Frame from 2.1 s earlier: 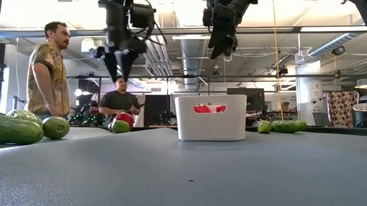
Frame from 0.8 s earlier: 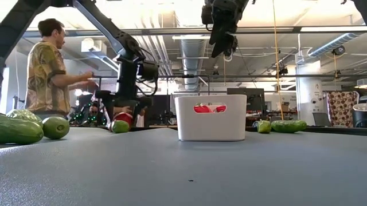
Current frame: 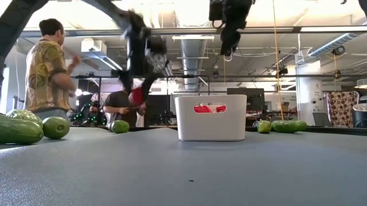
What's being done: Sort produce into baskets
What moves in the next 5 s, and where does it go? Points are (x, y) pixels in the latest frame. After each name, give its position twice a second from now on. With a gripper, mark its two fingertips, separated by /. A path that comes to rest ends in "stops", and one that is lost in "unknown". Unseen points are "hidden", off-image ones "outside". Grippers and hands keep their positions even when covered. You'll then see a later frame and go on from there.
red tomato: (138, 96) (182, 46) (206, 61) (219, 81) (219, 101) (211, 113) stops
robot's left gripper: (133, 97)/(146, 98) (177, 55)/(184, 51) (203, 74)/(212, 71) (217, 91)/(229, 86) (216, 96)/(229, 92) (144, 49)/(134, 32) outside outside outside (44, 87)/(2, 95) (37, 88)/(2, 96)
robot's right gripper: (223, 41)/(221, 53) (236, 33)/(233, 46) (268, 26)/(275, 46) (286, 8)/(299, 34) (281, 6)/(296, 33) (252, 14)/(263, 37) (222, 32)/(228, 49) (252, 36)/(255, 57) outside outside outside

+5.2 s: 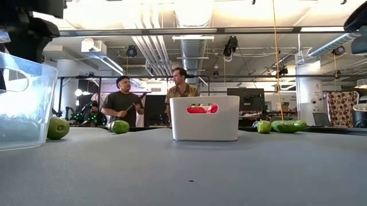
pale green gourd: (24, 121) (24, 121) (24, 121) (24, 121) (24, 121) (39, 90) (54, 60) (69, 29) hidden hidden hidden
robot's left gripper: (36, 85)/(1, 92) (47, 52)/(32, 42) (56, 77)/(51, 72) (49, 98)/(21, 96) (50, 110)/(13, 108) (39, 126)/outside (44, 125)/(20, 126) (72, 43)/(62, 32) outside outside outside
robot's right gripper: outside outside outside outside/(327, 18) (329, 7)/(321, 28) (320, 6)/(318, 28) (319, 5)/(318, 28) (312, 10)/(306, 28) outside/(308, 27) outside outside

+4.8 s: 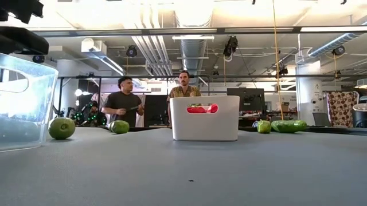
dark green cucumber: (17, 130) (17, 130) (17, 130) (17, 130) (17, 130) (17, 130) (17, 130) (18, 130) (24, 44) (11, 8) hidden
robot's left gripper: outside outside (7, 29)/outside outside (2, 95)/outside (9, 105)/outside outside outside (30, 69)/(17, 63) outside outside

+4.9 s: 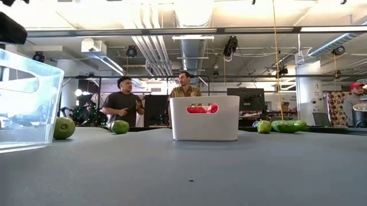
pale green gourd: (264, 126) (264, 126) (264, 126) (264, 126) (264, 126) (237, 88) (210, 49) (211, 79) (218, 111) (222, 120) (225, 128)
robot's left gripper: outside outside outside (75, 4)/outside (89, 28)/(84, 33) (91, 46)/(90, 48) (103, 40)/(110, 32) (115, 18)/outside (131, 25)/(129, 7) (150, 65)/(140, 51) (197, 106)/(183, 105)
robot's right gripper: outside outside (260, 48)/(279, 46) (259, 100)/(281, 98) (257, 132)/(279, 131) (248, 123)/(259, 123) (203, 57)/(209, 61) (221, 80)/(221, 84) (221, 136)/(222, 134) (229, 38)/(233, 58) outside

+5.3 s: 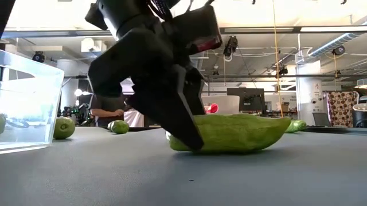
pale green gourd: (227, 133) (178, 94) (117, 55) hidden hidden hidden hidden hidden hidden hidden hidden
bumpy green cucumber: (288, 126) (288, 126) (288, 126) (288, 126) (288, 126) (288, 126) (287, 126) (286, 126) (284, 124) (271, 79) (260, 37)
robot's left gripper: (211, 137)/(201, 147) (174, 107)/(170, 108) (103, 71)/(92, 70) outside outside outside (49, 62)/(31, 51) (78, 67)/(72, 60) (93, 67)/(89, 60) (64, 70)/(53, 57) (59, 72)/(40, 57)
robot's right gripper: outside outside outside outside outside/(216, 3) (218, 34)/(240, 38) (258, 99)/(274, 92) (276, 129)/(293, 123) (278, 130)/(289, 128) (253, 87)/(261, 86) (242, 38)/(252, 47)

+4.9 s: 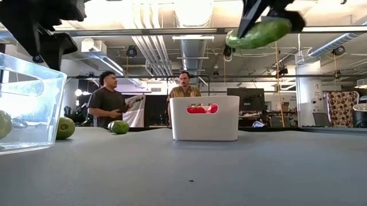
bumpy green cucumber: (259, 34) (255, 63) (207, 132) (186, 137) (173, 146) (158, 152) (159, 147) hidden hidden (21, 65) (26, 92)
robot's left gripper: (56, 71)/(36, 57) (34, 64)/(8, 36) (105, 24)/outside (151, 44)/(134, 7) (186, 71)/(161, 34) (171, 145)/(96, 138) (177, 183)/outside outside outside outside (7, 78)/outside
robot's right gripper: (239, 41)/(249, 48) (229, 74)/(238, 82) (183, 147)/(194, 145) (264, 46)/(263, 68) outside/(275, 29) (278, 8)/(273, 34) outside/(347, 9) outside outside outside outside

